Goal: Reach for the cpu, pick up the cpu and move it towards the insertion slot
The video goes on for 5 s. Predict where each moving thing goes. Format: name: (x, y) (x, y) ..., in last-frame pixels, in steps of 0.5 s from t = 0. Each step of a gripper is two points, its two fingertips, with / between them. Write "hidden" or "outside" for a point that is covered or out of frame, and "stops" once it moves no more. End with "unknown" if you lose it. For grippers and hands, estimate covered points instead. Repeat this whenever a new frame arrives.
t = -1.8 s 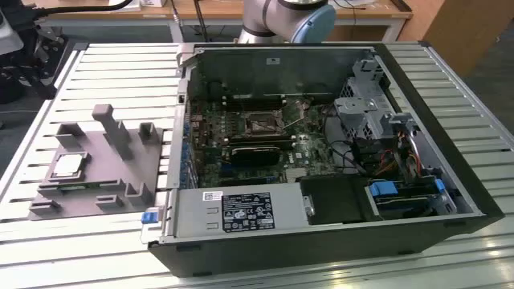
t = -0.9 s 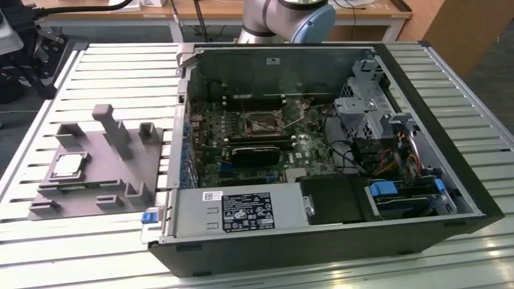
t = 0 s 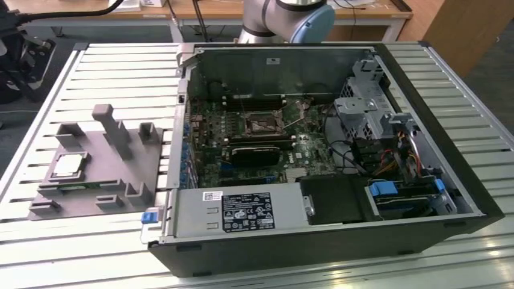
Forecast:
gripper: (47, 99)/(47, 99) (50, 101)/(43, 102) (57, 106)/(33, 107) (61, 109)/(28, 111) (62, 113)/(25, 115) (60, 117)/(23, 119) (59, 121)/(20, 123) (61, 124)/(22, 126) (64, 128)/(25, 130) (65, 135)/(27, 136) (68, 138)/(30, 140)

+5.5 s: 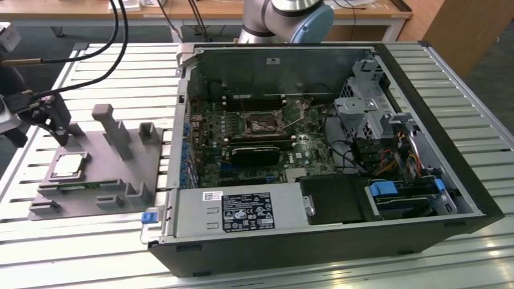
gripper: (70, 142)/(33, 143) (73, 145)/(36, 147) (75, 148)/(39, 150) (78, 152)/(42, 154) (80, 155)/(45, 157) (82, 158)/(48, 159) (84, 160)/(50, 162) (86, 162)/(53, 163) (88, 163)/(55, 165) stops

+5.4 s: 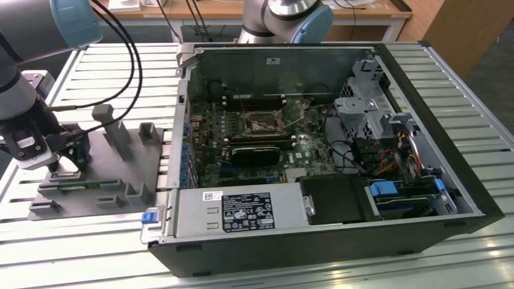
silver square cpu: (68, 165) (66, 162) (64, 160) (61, 157) (54, 150) (48, 143) (43, 137) (37, 132) (32, 126) (27, 120) (20, 113)
gripper: (89, 167)/(62, 168) (87, 166)/(64, 167) (85, 164)/(61, 165) (81, 159)/(57, 160) (77, 153)/(52, 154) (71, 146)/(45, 147) (66, 139)/(39, 140) (61, 134)/(34, 134) (57, 129)/(29, 130) (53, 123)/(24, 124) (48, 117)/(18, 118)

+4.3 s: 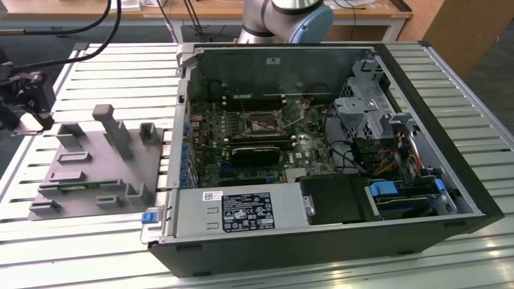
silver square cpu: (29, 123) (23, 116) (17, 108) (12, 102) (11, 97) (10, 93) (10, 89) (17, 89) (27, 89) (36, 88) (46, 88)
gripper: (55, 126)/(26, 126) (50, 120)/(20, 120) (45, 113)/(14, 114) (37, 104)/(5, 104) (32, 96)/outside (34, 93)/(1, 94) (40, 93)/(7, 93) (47, 93)/(14, 93) (56, 93)/(23, 93) (65, 92)/(33, 92) (74, 92)/(43, 92)

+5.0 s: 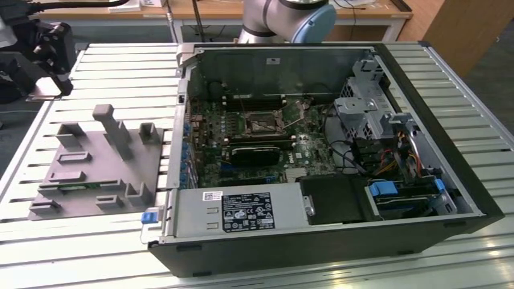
silver square cpu: (46, 88) (57, 88) (68, 87) (79, 87) (91, 87) (103, 87) (115, 86) (129, 86) (142, 86) (154, 86) (165, 85)
gripper: (74, 92)/(43, 92) (84, 92)/(53, 92) (94, 91)/(63, 91) (106, 91)/(75, 91) (117, 91)/(87, 90) (128, 91)/(98, 90) (140, 90)/(110, 90) (152, 90)/(122, 90) (164, 90)/(135, 90) (176, 90)/(147, 90) (188, 90)/(159, 90)

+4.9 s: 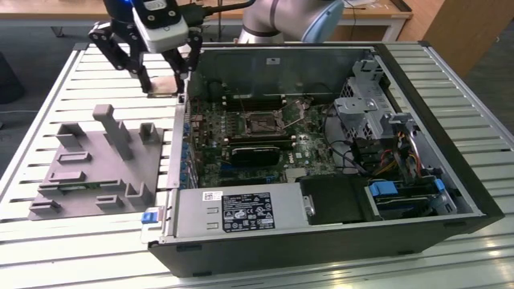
silver square cpu: (163, 85) (175, 85) (185, 85) (194, 84) (203, 83) (211, 83) (220, 82) (227, 82) (236, 81) (246, 82) (257, 82)
gripper: (186, 90)/(157, 90) (197, 89)/(169, 89) (208, 89)/(180, 89) (215, 89)/(188, 88) (223, 88)/(196, 87) (230, 87)/(204, 86) (238, 86)/(212, 85) (245, 85)/(220, 85) (254, 85)/(228, 84) (262, 86)/(236, 85) (272, 86)/(247, 85)

